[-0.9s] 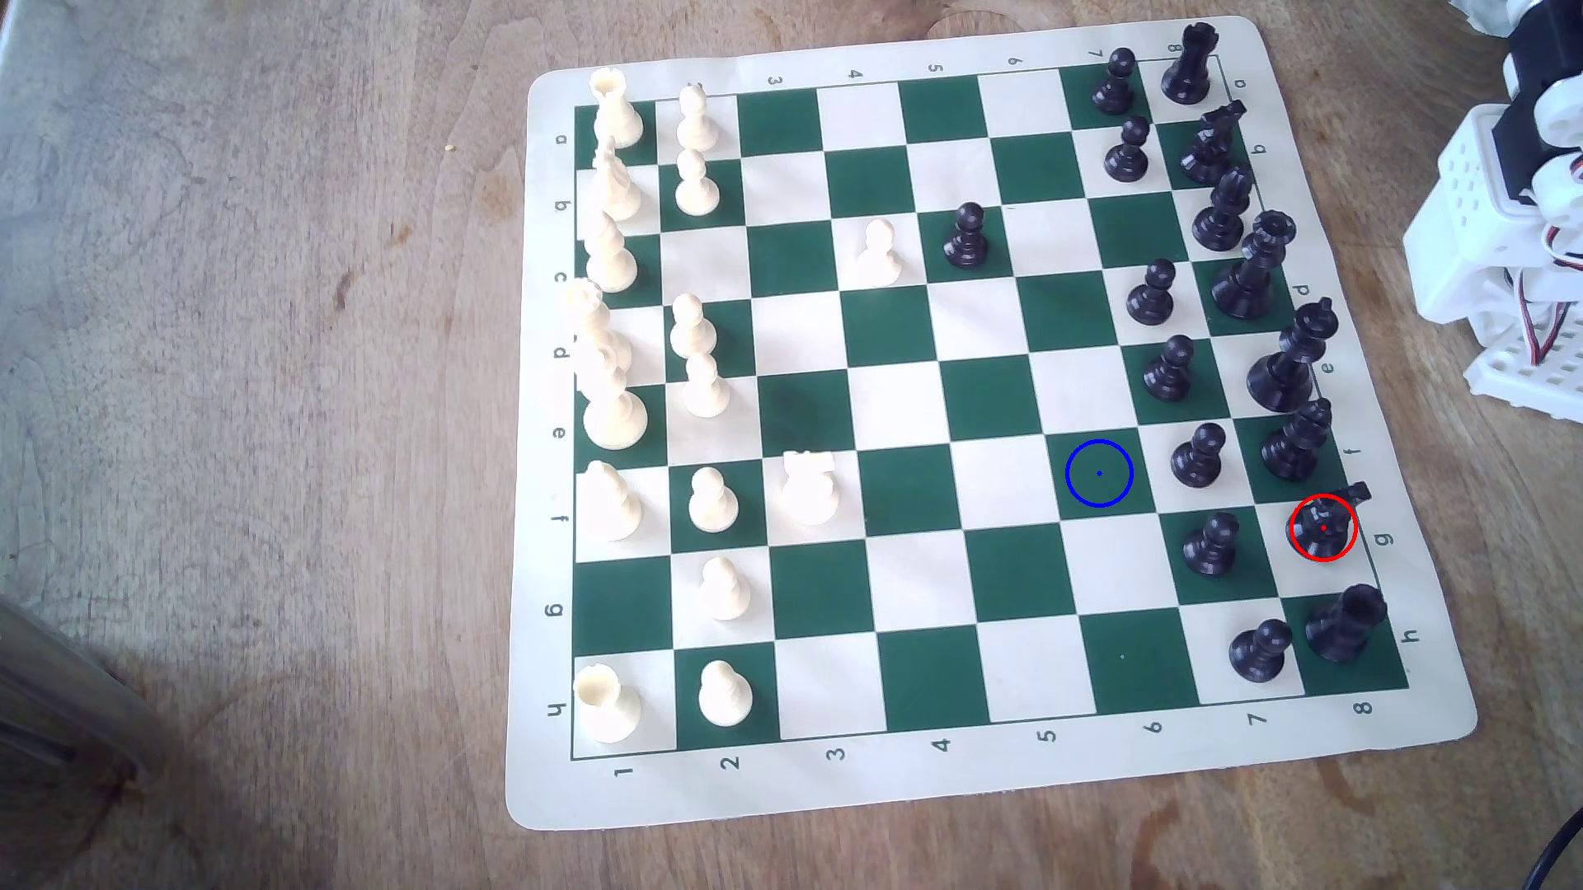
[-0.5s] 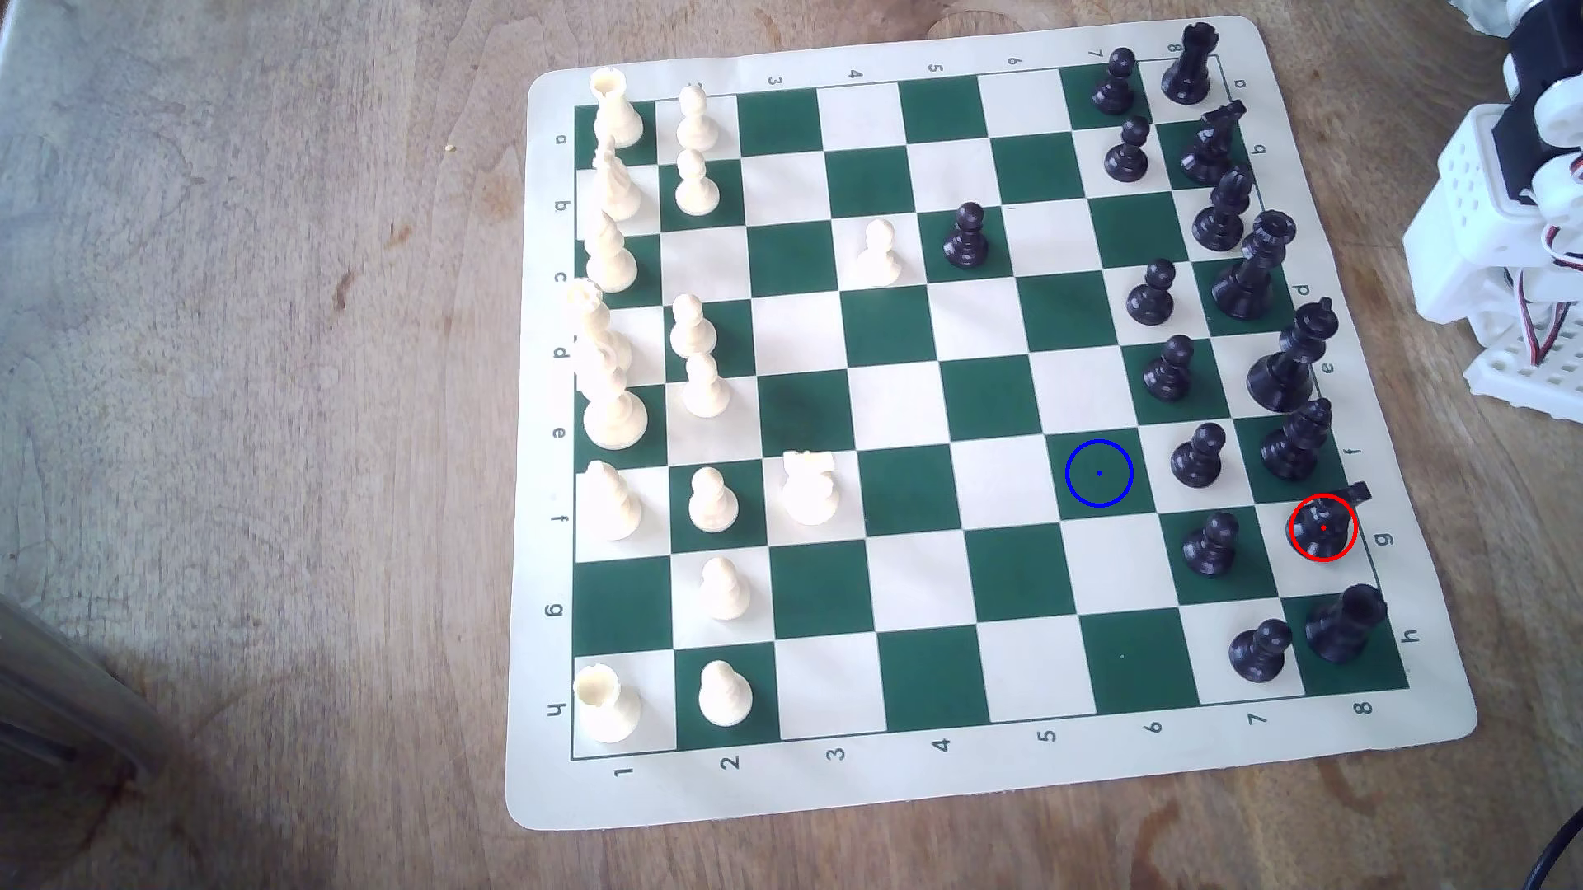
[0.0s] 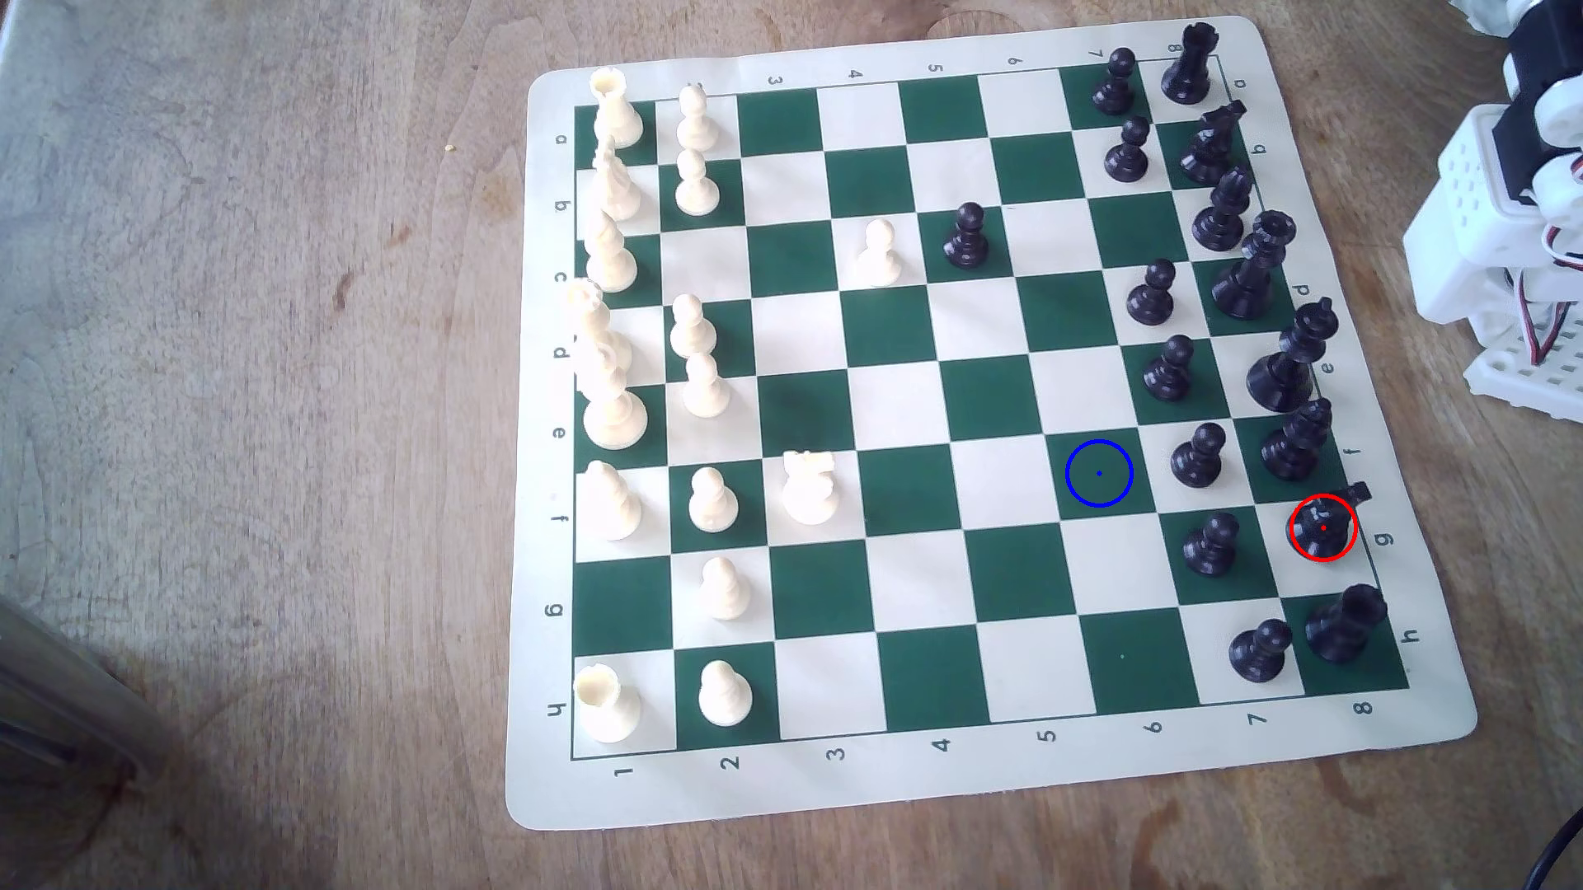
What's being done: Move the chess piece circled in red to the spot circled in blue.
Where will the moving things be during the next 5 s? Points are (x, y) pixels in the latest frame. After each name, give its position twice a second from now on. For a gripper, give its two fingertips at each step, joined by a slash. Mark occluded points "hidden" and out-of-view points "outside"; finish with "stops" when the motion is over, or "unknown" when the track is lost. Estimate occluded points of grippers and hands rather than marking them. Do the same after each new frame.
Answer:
black chess knight: (1326, 519) (1326, 519) (1326, 519) (1326, 519) (1326, 519) (1326, 519) (1326, 519) (1326, 519) (1316, 499) (1270, 453) (1215, 441)
gripper: outside outside (1226, 156)/(1236, 173) (1375, 380)/(1417, 421) (1360, 463)/(1404, 504) (1336, 472)/(1374, 511) (1316, 485)/(1351, 523) (1315, 486)/(1341, 514) (1318, 488)/(1325, 495) (1303, 462)/(1310, 469) (1163, 401)/(1167, 409)

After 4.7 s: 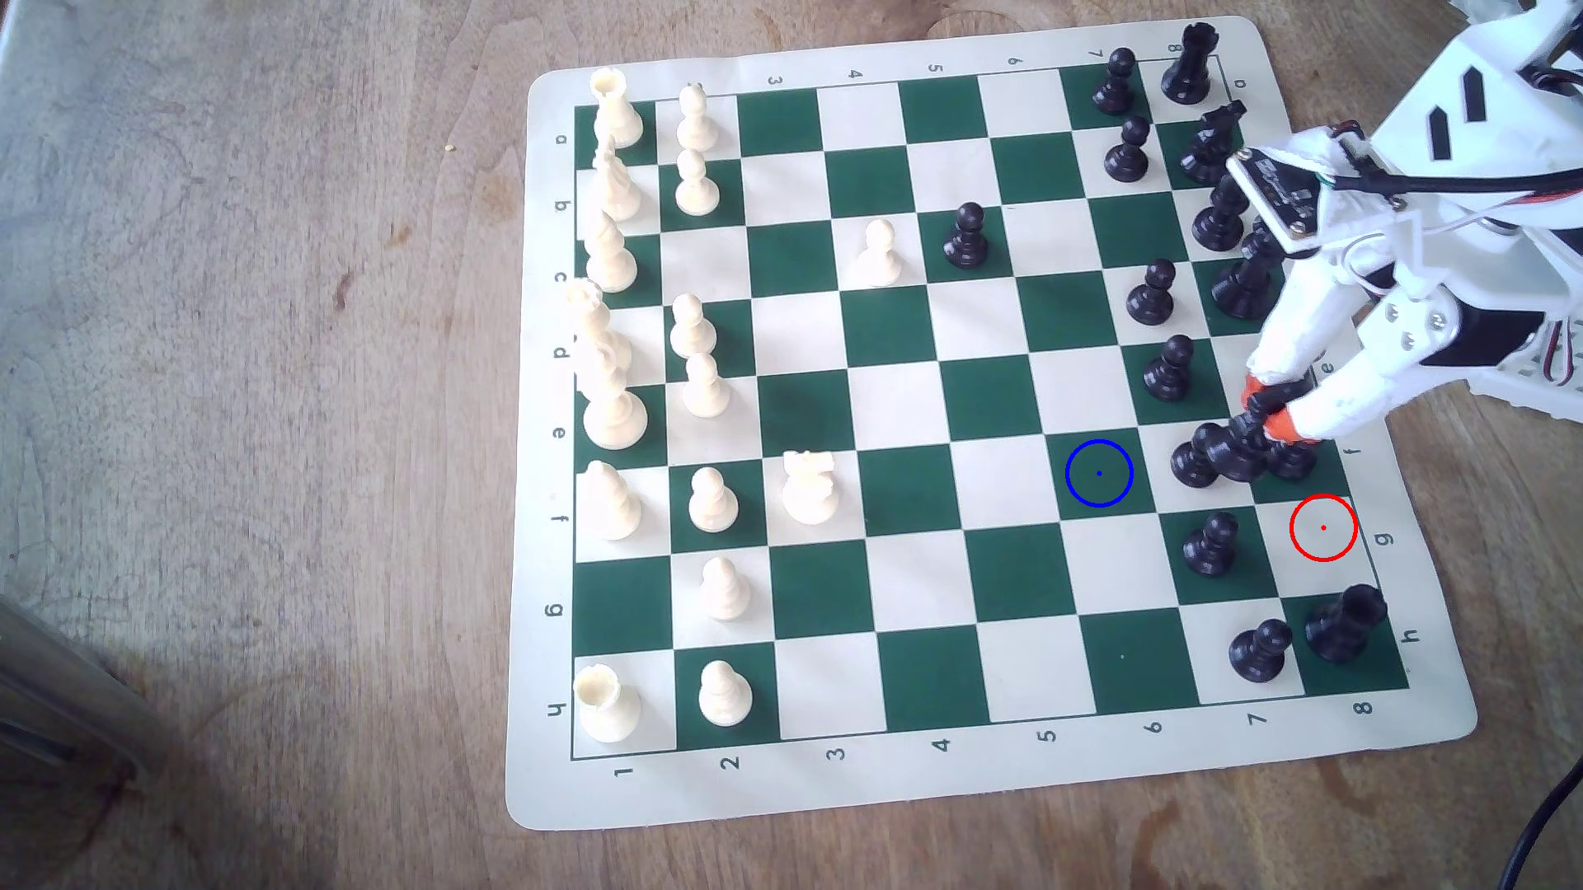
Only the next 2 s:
black chess knight: (1252, 435) (1191, 444) (1130, 453) (1111, 456) (1107, 459)
gripper: (1256, 424)/(1261, 431) (1135, 412)/(1138, 419) (1115, 441)/(1119, 449) stops

